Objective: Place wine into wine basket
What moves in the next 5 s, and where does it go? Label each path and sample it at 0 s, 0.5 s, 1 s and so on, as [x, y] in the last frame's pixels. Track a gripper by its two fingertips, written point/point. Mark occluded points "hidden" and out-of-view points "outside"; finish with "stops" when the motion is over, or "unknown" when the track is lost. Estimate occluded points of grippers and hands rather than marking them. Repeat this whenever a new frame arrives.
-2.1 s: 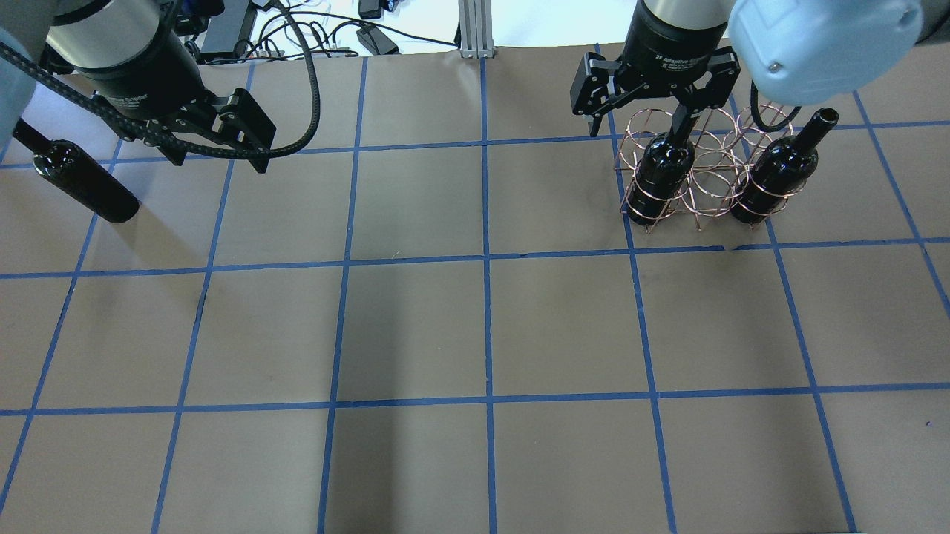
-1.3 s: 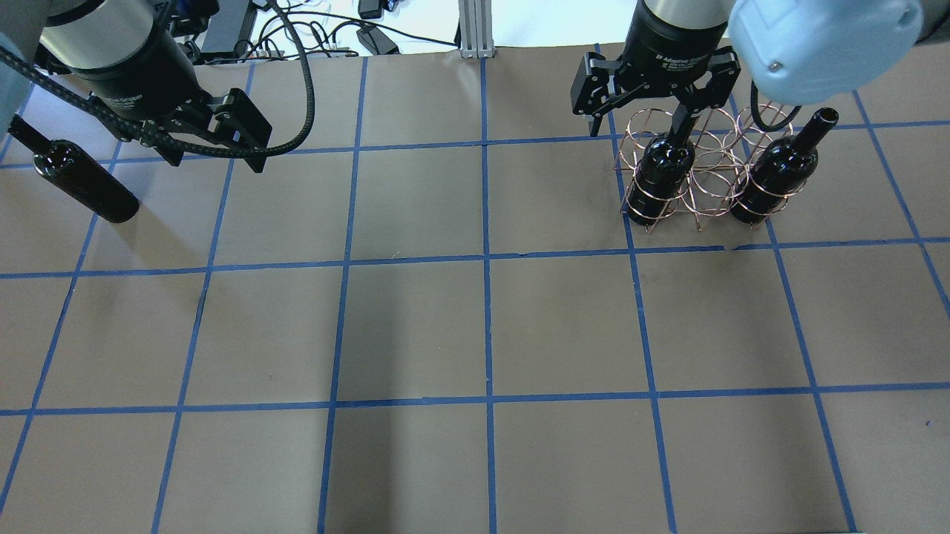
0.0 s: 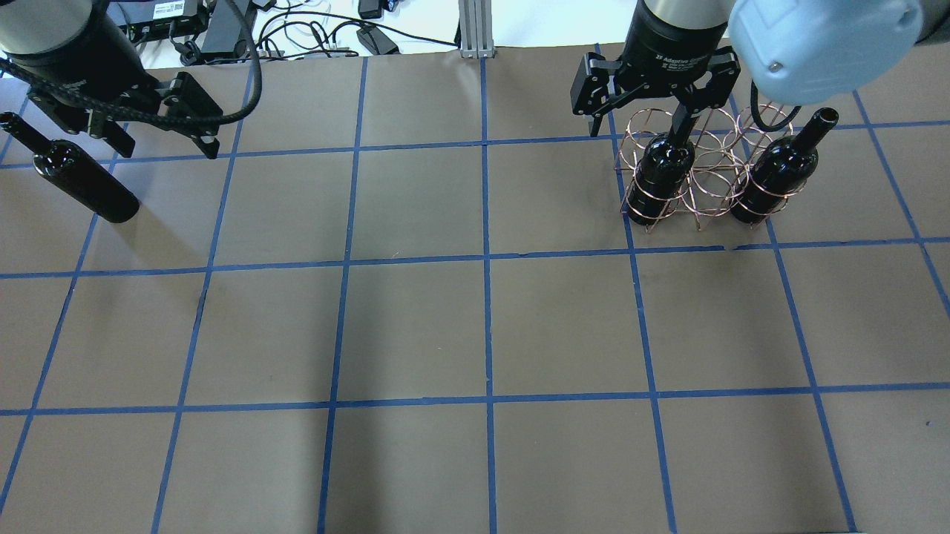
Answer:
dark wine bottle: [82, 177] [82, 177] [82, 177] [82, 177] [82, 177] [82, 177] [82, 177] [82, 177] [81, 177] [87, 174] [128, 155]
robot's left gripper: [133, 152]/[211, 153] [10, 141]/[87, 134] outside/[28, 103] outside/[42, 117] outside/[50, 126] [9, 132]/[61, 127] [13, 136]/[58, 132] [19, 136]/[54, 133] [27, 136]/[50, 134] [25, 132]/[43, 130] [74, 107]/[94, 105]

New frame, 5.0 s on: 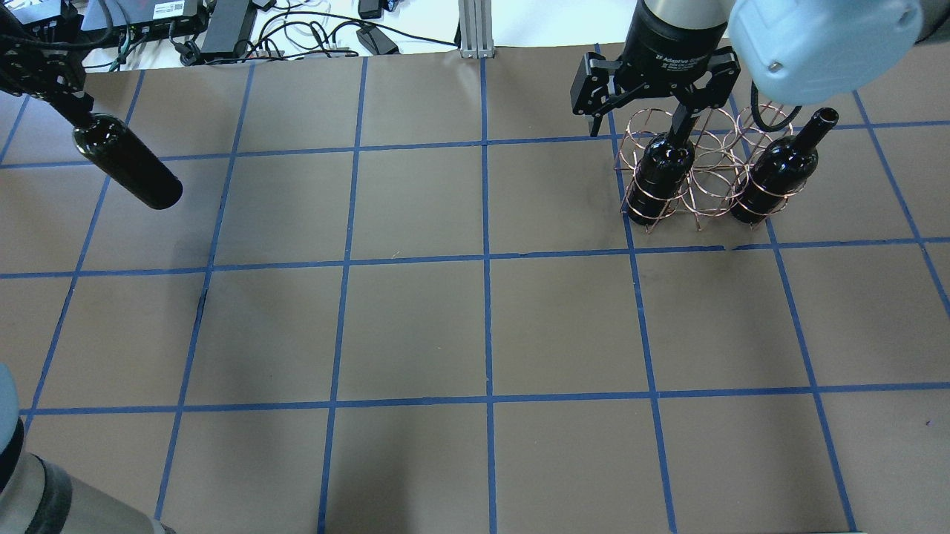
dark wine bottle: [123, 156] [201, 157] [283, 184] [359, 225] [388, 257] [401, 277] [402, 282] stops
robot's left gripper: [69, 109]/[89, 106] [150, 104]/[171, 100] [249, 130]/[271, 124] [329, 185]/[350, 180] [362, 218]/[383, 213] [376, 237]/[398, 232] [377, 240]/[399, 236] [366, 242]/[410, 233] [345, 206]/[410, 188] [237, 134]/[307, 119] [141, 128]/[215, 124]
robot's right gripper: [595, 129]/[673, 127] [595, 129]/[673, 127] [595, 129]/[673, 127] [595, 130]/[672, 127] [595, 129]/[673, 127] [595, 130]/[673, 127] [595, 129]/[673, 127] [595, 129]/[672, 127] [592, 135]/[669, 132] [576, 138]/[653, 136] [487, 157]/[561, 158]

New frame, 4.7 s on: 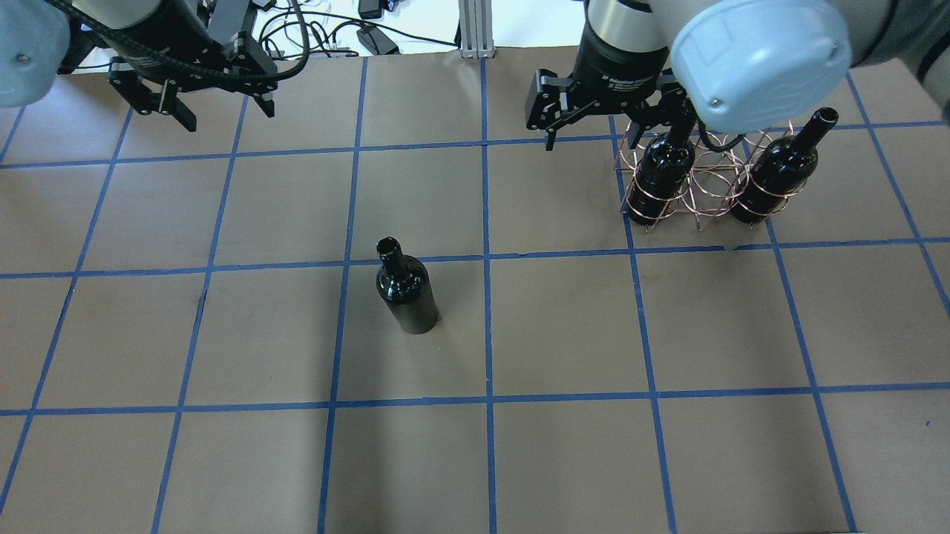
dark wine bottle: [405, 289] [405, 289] [405, 289] [405, 289] [405, 289] [411, 285] [441, 262] [472, 240] [624, 199] [761, 152] [764, 114]
robot's left gripper: [197, 126]/[268, 113] [129, 134]/[203, 134] [125, 149]/[201, 150] [123, 151]/[200, 153] [126, 154]/[203, 156] [129, 154]/[206, 155] [142, 155]/[217, 154] stops
robot's right gripper: [552, 142]/[628, 141] [446, 173]/[520, 174] [377, 228]/[448, 232] [373, 247]/[439, 251] [372, 253]/[431, 256] [384, 259]/[409, 260] [384, 256]/[408, 257] [449, 205]/[474, 206] [642, 144]/[671, 143] [784, 97]/[814, 95] [788, 53]/[817, 51]

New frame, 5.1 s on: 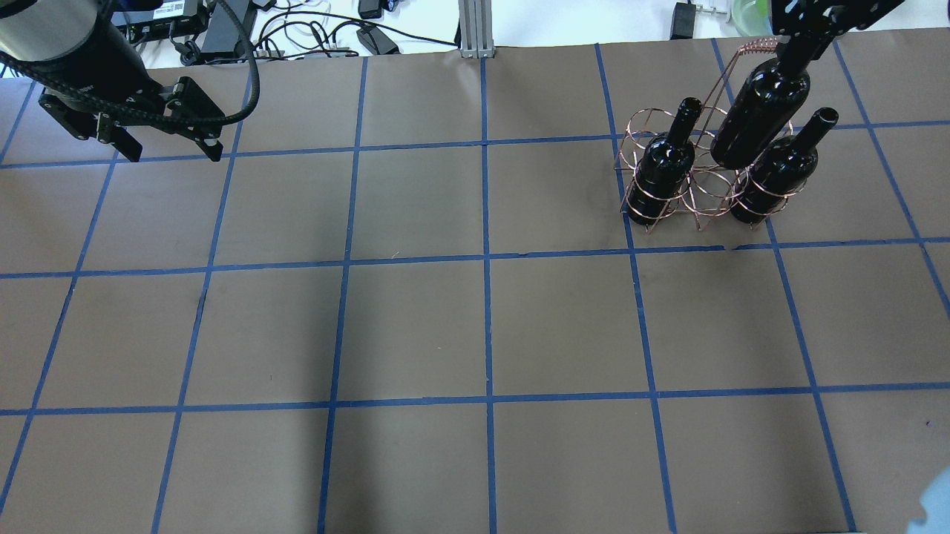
dark wine bottle: [762, 108] [746, 128] [738, 140] [729, 155] [723, 167] stops
robot's left gripper: [143, 157]/[217, 156] [150, 157]/[224, 155] [179, 156]/[253, 159] stops
robot's right gripper: [785, 52]/[814, 50] [767, 71]/[794, 70] [761, 84]/[787, 82] [745, 109]/[769, 107] [738, 116]/[766, 113] [740, 98]/[811, 91] [751, 103]/[838, 95] [668, 122]/[755, 116] [624, 99]/[707, 91] [627, 116]/[710, 114] [631, 129]/[715, 127]

